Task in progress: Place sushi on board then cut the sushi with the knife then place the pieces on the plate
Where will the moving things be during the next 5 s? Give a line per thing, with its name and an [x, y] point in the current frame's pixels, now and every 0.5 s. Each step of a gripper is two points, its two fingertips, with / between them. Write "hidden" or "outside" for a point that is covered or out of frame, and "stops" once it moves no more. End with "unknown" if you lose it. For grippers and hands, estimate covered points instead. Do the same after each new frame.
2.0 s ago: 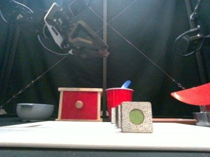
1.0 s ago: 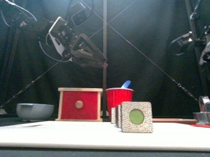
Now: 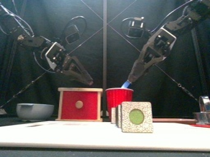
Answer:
toy sushi piece with red centre: [119, 115] [119, 115] [119, 115] [128, 107] [142, 98] [150, 105] [149, 115] stops
toy sushi piece with green centre: [125, 116] [125, 116] [125, 116] [125, 116] [125, 116] [125, 116] [125, 116] [125, 116] [125, 116] [125, 116] [128, 110]
robot's left gripper: [84, 84]/[81, 82] [81, 87]/[77, 86] [81, 90]/[76, 89] [81, 91]/[76, 91] [80, 92]/[76, 92] [80, 95]/[75, 94] [80, 95]/[75, 94] [79, 96]/[74, 96] [78, 97]/[73, 97] stops
robot's right gripper: [133, 72]/[128, 80] [118, 87]/[116, 93] [114, 101]/[113, 105] [118, 106]/[117, 108] [141, 89]/[141, 94] [144, 104]/[146, 106] [143, 110]/[147, 113] [138, 85]/[137, 91] [128, 83]/[122, 91] [126, 94]/[121, 101] [125, 106]/[121, 109]

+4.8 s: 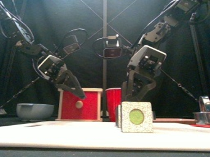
toy sushi piece with green centre: [125, 116] [132, 101] [159, 100] [161, 109] [162, 115] stops
toy sushi piece with red centre: [129, 116] [129, 116] [129, 116] [129, 116] [129, 116] [129, 116] [129, 116] [129, 116] [138, 101] [152, 99] [163, 107]
robot's left gripper: [78, 97]/[73, 97] [77, 98]/[72, 97] [76, 99]/[71, 99] [76, 99]/[70, 99] [76, 99]/[70, 99] [75, 99]/[70, 100] [75, 100]/[70, 100] [75, 100]/[70, 100] [75, 100]/[70, 100] [74, 101]/[69, 101] [74, 102]/[68, 102]
robot's right gripper: [125, 104]/[120, 108] [131, 93]/[129, 98] [155, 98]/[156, 100] [157, 113]/[161, 115] [156, 103]/[158, 106] [150, 92]/[143, 98] [137, 90]/[128, 98] [132, 101]/[124, 107] [137, 99]/[133, 103] [154, 97]/[155, 100] [160, 106]/[164, 107]

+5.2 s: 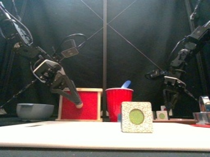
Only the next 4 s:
toy sushi piece with red centre: [166, 110] [167, 112] [168, 114] [168, 115] stops
toy sushi piece with green centre: [137, 117] [137, 117] [137, 117] [137, 117] [137, 117] [136, 117] [158, 97] [177, 100] [180, 106]
robot's right gripper: [163, 111]/[167, 112] [159, 109]/[164, 111] [142, 78]/[142, 87] [137, 68]/[135, 81] [127, 83]/[126, 95] [128, 105]/[127, 110] [152, 94]/[153, 97] [175, 102]/[180, 103] [176, 111]/[184, 113]

